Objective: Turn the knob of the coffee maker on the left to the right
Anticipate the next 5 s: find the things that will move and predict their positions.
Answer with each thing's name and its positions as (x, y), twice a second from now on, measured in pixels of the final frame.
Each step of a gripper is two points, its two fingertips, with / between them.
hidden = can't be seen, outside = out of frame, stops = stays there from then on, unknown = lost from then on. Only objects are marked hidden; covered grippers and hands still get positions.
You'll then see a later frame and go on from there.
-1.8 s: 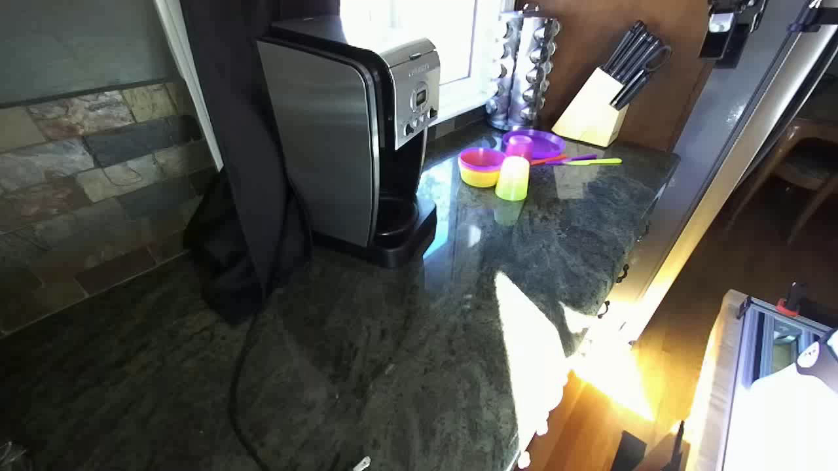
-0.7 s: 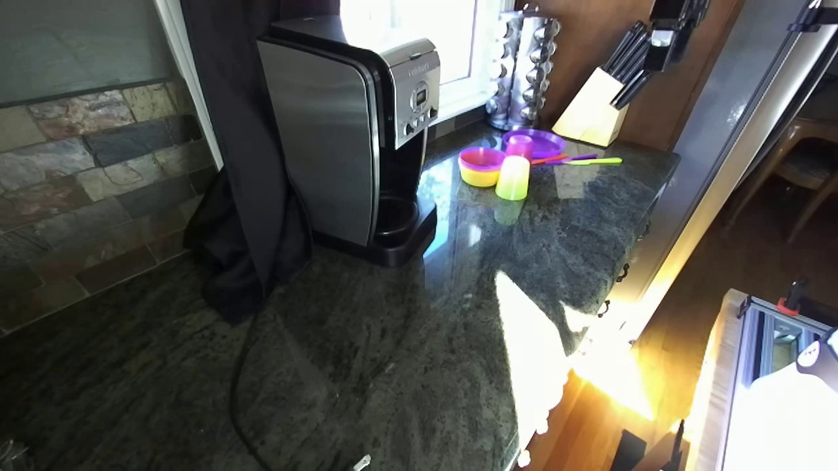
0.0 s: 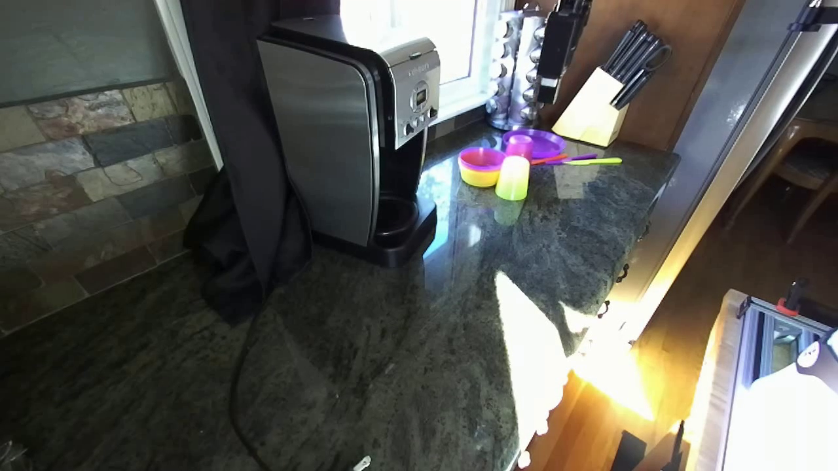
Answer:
gripper: (562, 65)/(547, 99) (557, 67)/(543, 101) (517, 69)/(500, 106) (487, 89)/(472, 133) (465, 100)/(449, 145) (439, 102)/(422, 144) (427, 122)/(416, 148) (420, 121)/(410, 141) (416, 130)/(414, 135) stops

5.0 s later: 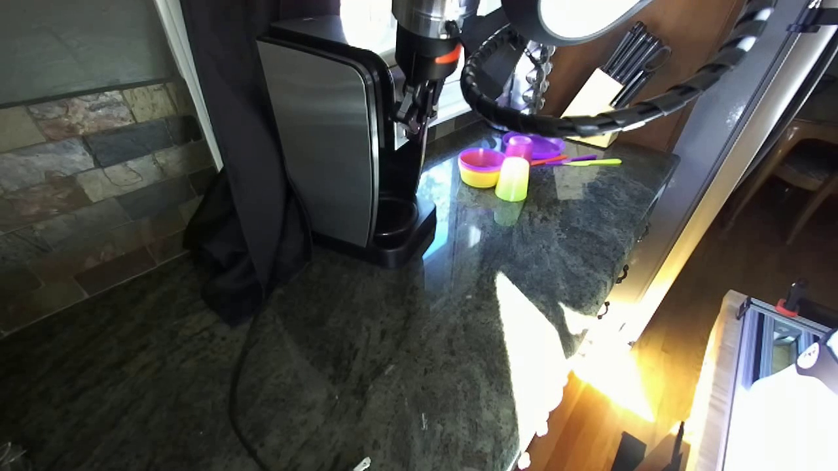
gripper: (416, 131)/(414, 135) (420, 132)/(418, 135) (420, 134)/(417, 136) (419, 136)/(416, 137) (417, 138)/(413, 138) (416, 139)/(413, 139) (423, 129)/(412, 127) (476, 103)/(452, 107) (498, 75)/(474, 90) (510, 56)/(483, 76) (514, 51)/(483, 70)

